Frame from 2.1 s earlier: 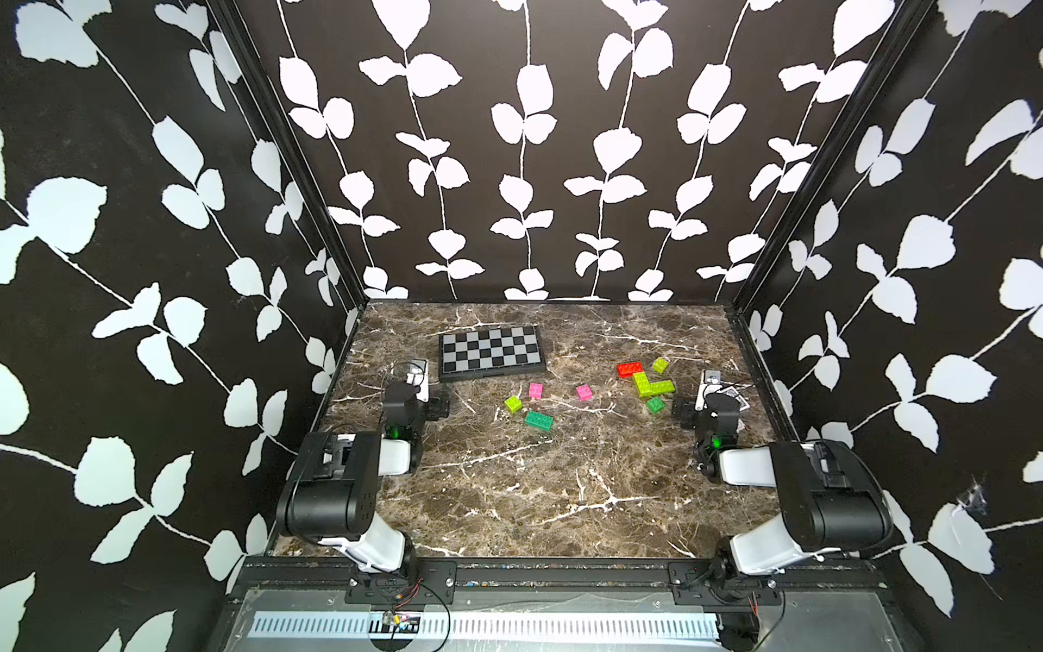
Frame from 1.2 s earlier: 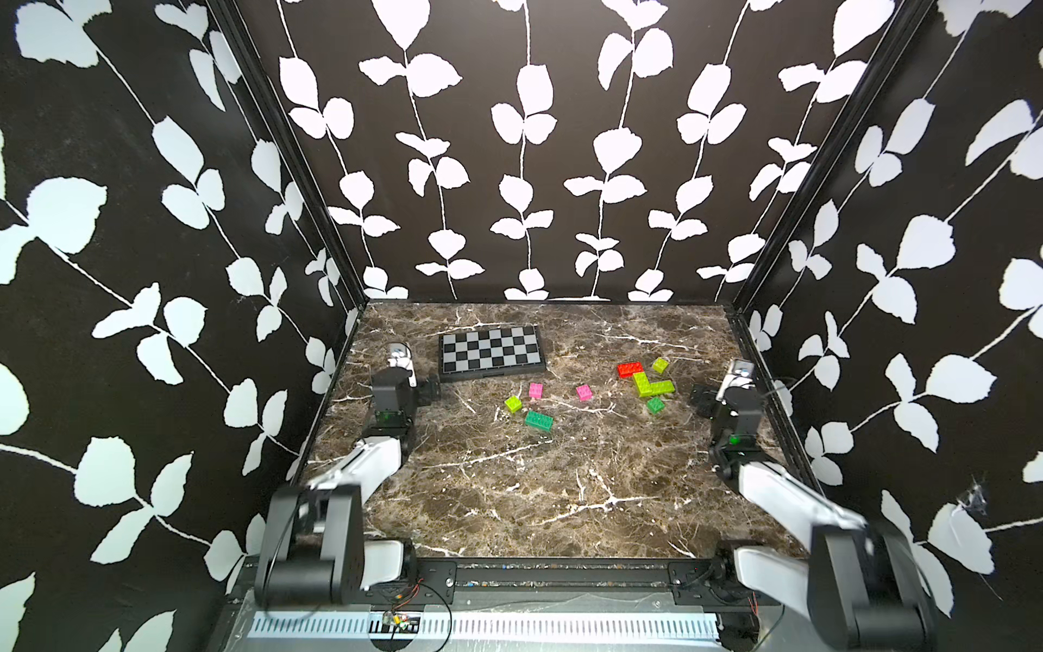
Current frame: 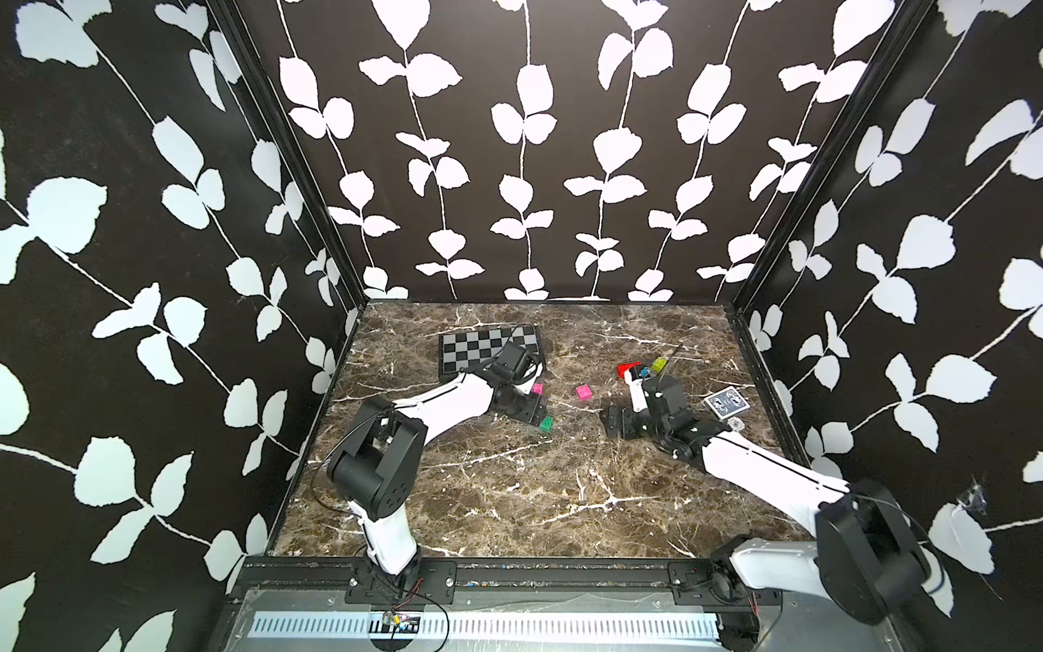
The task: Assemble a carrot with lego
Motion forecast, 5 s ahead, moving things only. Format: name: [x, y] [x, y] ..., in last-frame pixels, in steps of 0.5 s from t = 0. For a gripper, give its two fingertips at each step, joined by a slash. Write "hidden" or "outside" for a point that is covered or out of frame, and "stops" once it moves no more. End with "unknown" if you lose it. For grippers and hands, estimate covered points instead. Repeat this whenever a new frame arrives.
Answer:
small pink lego brick: [536, 391] hidden hidden hidden [549, 465] stops
small pink lego brick: [585, 393] [585, 393] [585, 393] [585, 393] [585, 393] [585, 393] [585, 393] [585, 393] [582, 390] [555, 433] [552, 455]
robot's left gripper: [518, 407]/[544, 415] [526, 391]/[546, 399] [532, 389]/[545, 394] [552, 420]/[557, 430] [552, 463]/[550, 473] [554, 457]/[551, 472] [546, 414]/[552, 438] [539, 407]/[551, 427] [498, 395]/[517, 403] [470, 386]/[491, 385] [472, 387]/[493, 387]
robot's right gripper: [600, 413]/[634, 410] [595, 413]/[626, 412] [595, 413]/[626, 412] [625, 392]/[656, 398] [609, 407]/[638, 410] [587, 397]/[615, 397] [575, 394]/[597, 389] [578, 393]/[590, 388] [574, 397]/[582, 391] [548, 450]/[550, 440] [549, 464]/[551, 453]

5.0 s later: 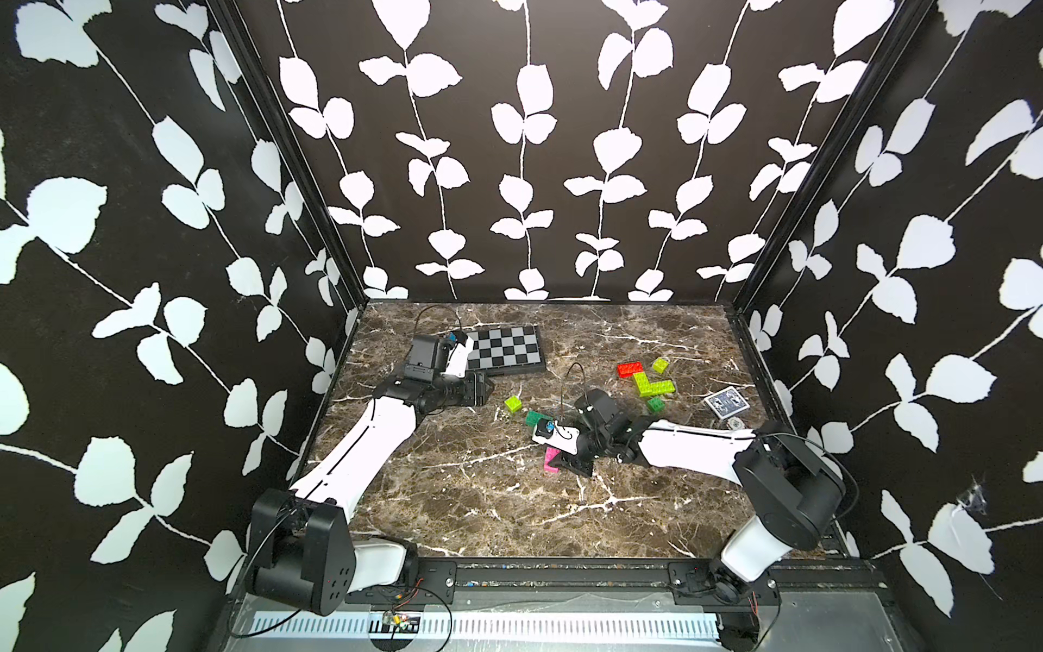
robot's right gripper: [549, 464]/[551, 453] [550, 465]/[553, 455] [549, 466]/[551, 456] [548, 466]/[551, 455] [550, 466]/[553, 455] [553, 466]/[556, 456] [543, 464]/[546, 454] [547, 474]/[551, 453] [543, 428]/[556, 405] [532, 427]/[542, 409] [547, 423]/[551, 414]

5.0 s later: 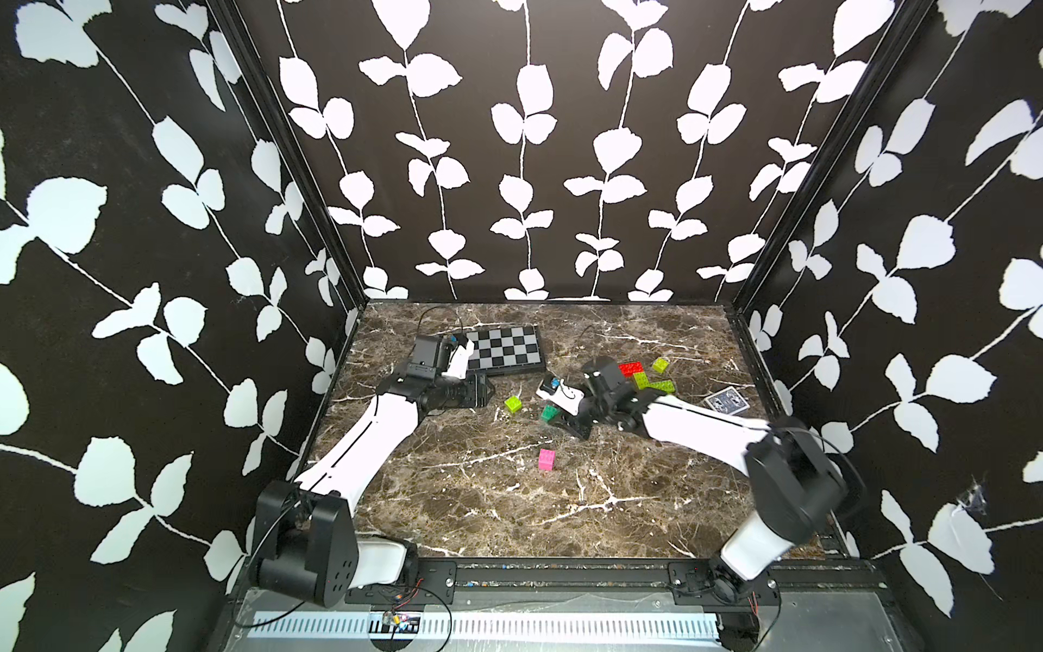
long dark green lego brick: [554, 414] [548, 450] [549, 453] [547, 453] [543, 452] stops
robot's right gripper: [548, 423]/[552, 413] [544, 457]/[546, 446] [543, 461]/[545, 451] [542, 461]/[544, 451] [540, 460]/[542, 450] stops

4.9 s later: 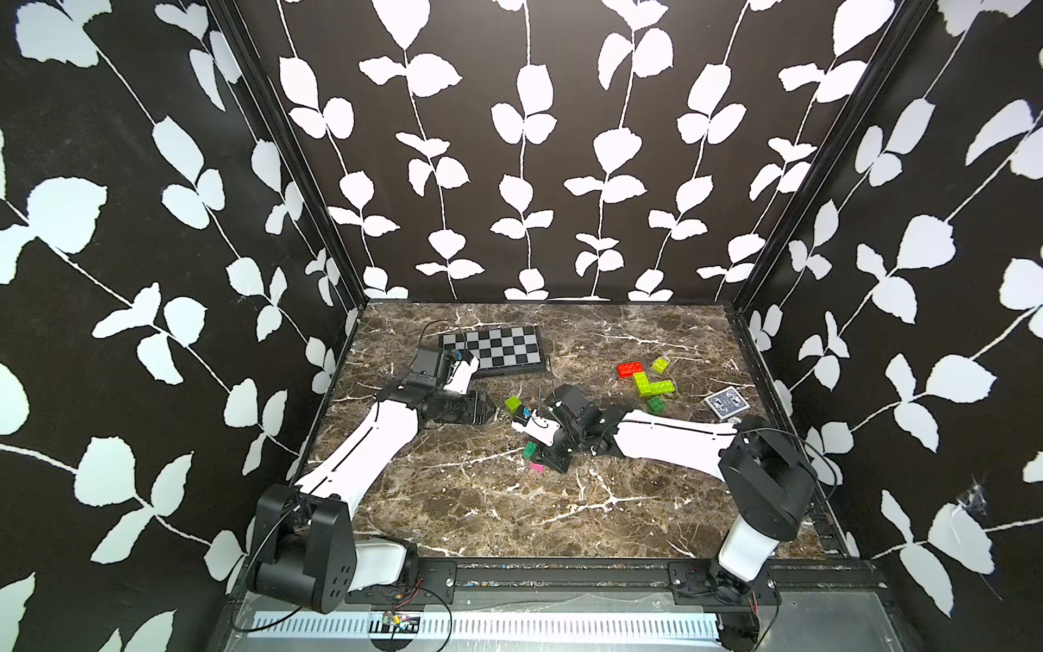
long lime green lego brick: [642, 385] [642, 385] [642, 385] [642, 385] hidden hidden hidden hidden [636, 385] [636, 383] [570, 404]
robot's left gripper: [474, 409]/[494, 410] [474, 409]/[494, 410] [474, 409]/[494, 410] [474, 409]/[494, 409] [475, 399]/[495, 399] [490, 392]/[510, 393] [495, 391]/[515, 392] [496, 392]/[516, 393] [496, 392]/[516, 393] [496, 392]/[516, 393] [471, 402]/[491, 401]
robot's right gripper: [532, 460]/[536, 451] [532, 461]/[536, 452] [535, 465]/[539, 455] [534, 467]/[537, 456] [545, 473]/[554, 446] [607, 381]/[634, 373] [623, 372]/[650, 369] [627, 379]/[644, 379] [623, 382]/[634, 382] [624, 384]/[633, 384] [565, 410]/[571, 401]

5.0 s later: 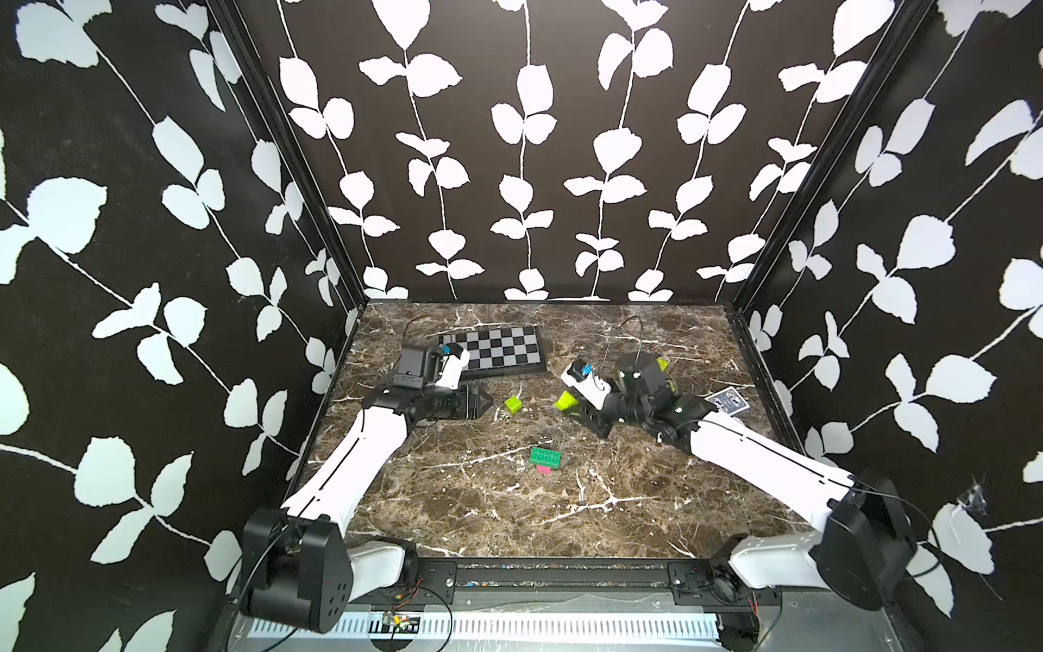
long lime green lego brick: [570, 404] [549, 440] [544, 447] stops
robot's left gripper: [471, 402]/[491, 401] [471, 421]/[489, 419] stops
robot's right gripper: [565, 410]/[571, 401] [547, 458]/[550, 447] [540, 456]/[543, 446] stops

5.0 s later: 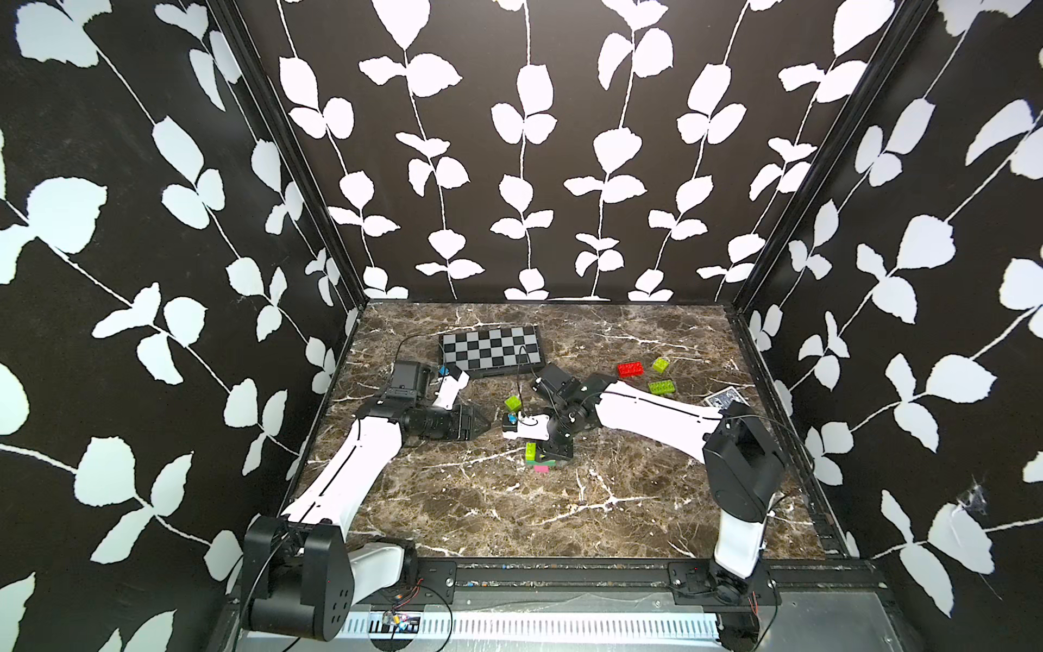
robot's left gripper: [471, 428]/[489, 426] [471, 428]/[489, 427] [471, 429]/[489, 427] [471, 430]/[489, 428] [471, 428]/[489, 426] [471, 426]/[489, 424] [472, 423]/[490, 421] [473, 414]/[490, 413] [477, 410]/[495, 409] [494, 404]/[511, 403] [494, 404]/[511, 403]
robot's right gripper: [536, 460]/[537, 449] [536, 460]/[537, 449] [537, 460]/[537, 450] [536, 461]/[537, 451] [532, 457]/[533, 446] [527, 457]/[529, 446] [524, 456]/[525, 446] [527, 448]/[530, 429] [575, 373]/[595, 358] [607, 349]/[632, 348] [609, 364]/[633, 364]

